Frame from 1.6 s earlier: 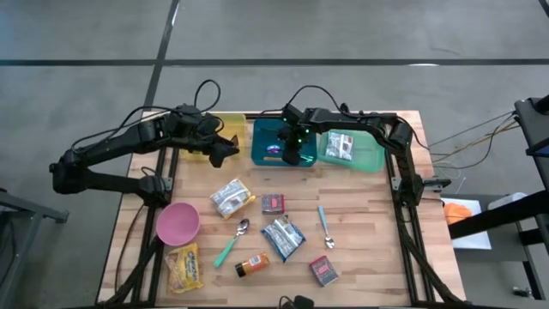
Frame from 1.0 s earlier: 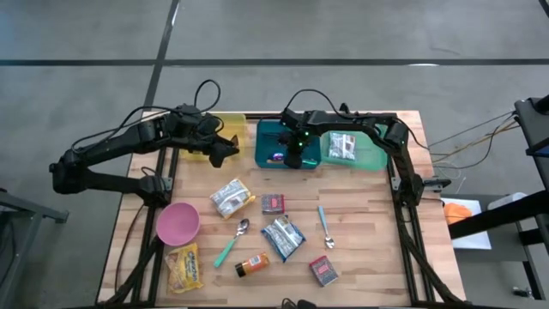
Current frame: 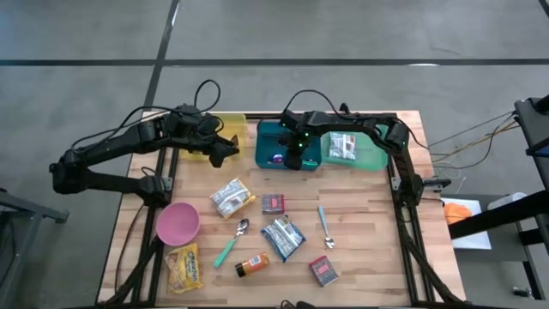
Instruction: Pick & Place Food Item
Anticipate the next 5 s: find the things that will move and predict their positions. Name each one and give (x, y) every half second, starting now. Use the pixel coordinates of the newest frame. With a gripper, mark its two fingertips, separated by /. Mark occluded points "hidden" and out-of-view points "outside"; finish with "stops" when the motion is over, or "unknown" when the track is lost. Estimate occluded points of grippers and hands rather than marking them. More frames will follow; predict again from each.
robot's left gripper: (234, 145)/(239, 151) (234, 146)/(239, 152) (233, 158)/(238, 165) (222, 186)/(228, 194) (225, 209)/(231, 219) (228, 224)/(236, 233) (228, 232)/(236, 240) (231, 233)/(239, 241) (232, 234)/(238, 242) (235, 240)/(235, 241) (246, 238)/(247, 239)
robot's right gripper: (286, 163)/(286, 160) (284, 164)/(286, 156) (288, 153)/(291, 144) (314, 149)/(318, 139) (328, 154)/(334, 147) (328, 157)/(334, 149) (325, 172)/(326, 163) stops

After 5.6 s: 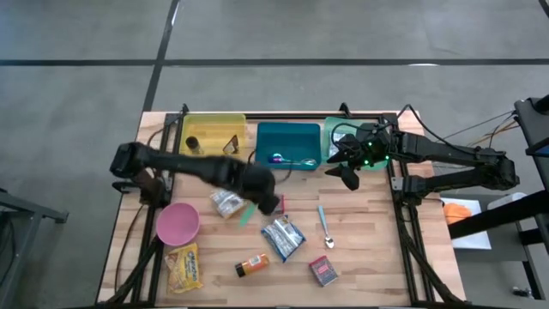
teal plastic bin: (288, 146) (288, 146) (288, 146) (288, 146) (285, 146) (276, 147) (272, 149) (266, 163) stops
iridescent metal spoon: (294, 160) (294, 160) (294, 160) (294, 160) (290, 160) (281, 160) (276, 161) (266, 178) (263, 182) stops
green-handled spoon: (256, 201) (260, 142) (269, 130) (274, 134) (274, 142) (266, 152) (262, 157) (255, 165) stops
robot's left gripper: (262, 191)/(263, 192) (264, 135)/(265, 136) (273, 125)/(274, 126) (279, 134)/(280, 135) (280, 142)/(280, 143) (271, 150)/(272, 151) (268, 156)/(268, 157) (259, 166)/(260, 166) stops
robot's right gripper: (325, 173)/(326, 163) (326, 168)/(328, 159) (323, 159)/(327, 151) stops

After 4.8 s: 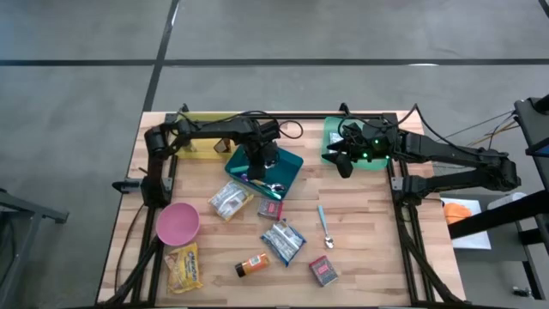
teal plastic bin: (264, 167) (264, 167) (264, 167) (264, 167) (264, 167) (264, 167) (264, 167) (264, 167) (264, 167) (266, 164) (274, 154)
iridescent metal spoon: (263, 182) (263, 182) (263, 182) (263, 182) (263, 182) (262, 182) (261, 182) (261, 182) (261, 182) (264, 181) (273, 168)
green-handled spoon: (254, 166) (255, 169) (255, 170) (256, 172) (256, 173) (256, 172) (256, 171) (256, 171) (256, 171) (260, 168) (268, 157)
robot's left gripper: (260, 166)/(260, 168) (258, 171)/(258, 173) (258, 175)/(257, 176) (258, 176)/(257, 177) (258, 177)/(257, 178) (259, 174)/(255, 180) (260, 161)/(259, 166) (248, 187)/(248, 187) (256, 192)/(256, 192) (264, 190)/(264, 190) (270, 174)/(270, 174)

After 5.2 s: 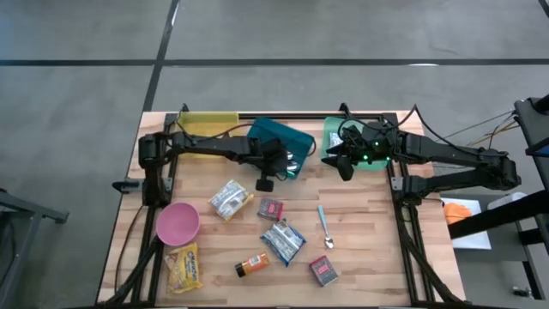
robot's left gripper: (278, 170)/(278, 170) (275, 163)/(275, 164) (251, 175)/(252, 182) (242, 187)/(245, 195) (248, 190)/(252, 198) (249, 197)/(251, 206) (250, 202)/(251, 211) (250, 197)/(252, 210) (246, 190)/(249, 208) (244, 194)/(247, 207) (246, 201)/(246, 201)
robot's right gripper: (322, 160)/(326, 153) (322, 161)/(326, 153) (322, 162)/(325, 154) (322, 165)/(325, 156) (325, 171)/(327, 162) (328, 174)/(330, 164) (334, 173)/(335, 163) stops

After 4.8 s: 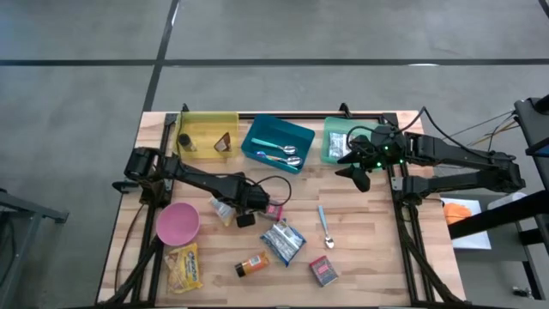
yellow and white noodle packet: (230, 204) (238, 206) (241, 201) (257, 194) (273, 187) (276, 185) (276, 186) (276, 188) (276, 190) (283, 194) (286, 192)
robot's left gripper: (245, 199)/(245, 201) (251, 199)/(251, 199) (259, 192)/(259, 192) (283, 172)/(283, 172) (288, 175)/(288, 175) (288, 175)/(288, 175) (289, 175)/(289, 175) (288, 178)/(288, 178) (288, 178)/(288, 179) (288, 173)/(289, 183) (284, 164)/(285, 175)
robot's right gripper: (335, 174)/(337, 164) (335, 174)/(337, 164) (336, 179)/(334, 167) (323, 173)/(318, 160) (310, 181)/(303, 167) (301, 177)/(296, 162) (293, 179)/(288, 165) (291, 179)/(290, 177) (292, 179)/(292, 179) (293, 180)/(293, 180) (295, 176)/(295, 176)

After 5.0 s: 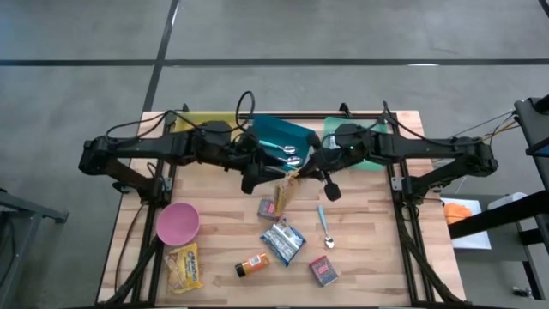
yellow and white noodle packet: (286, 192) (305, 150) (335, 126) (343, 140) stops
robot's left gripper: (284, 164)/(285, 175) (267, 152)/(271, 163) (261, 156)/(266, 167) (259, 155)/(264, 167) (259, 150)/(263, 163) (258, 150)/(262, 163) (256, 151)/(261, 164) (256, 151)/(261, 165) (254, 153)/(259, 167) (254, 150)/(260, 163) (269, 158)/(274, 166)
robot's right gripper: (295, 176)/(295, 176) (314, 142)/(314, 142) (345, 123)/(345, 123) (352, 135)/(352, 135) (349, 142)/(350, 142) (349, 135)/(349, 135) (350, 135)/(350, 135) (345, 136)/(352, 132) (349, 126)/(359, 121) (352, 138)/(360, 131) (356, 173)/(364, 165)

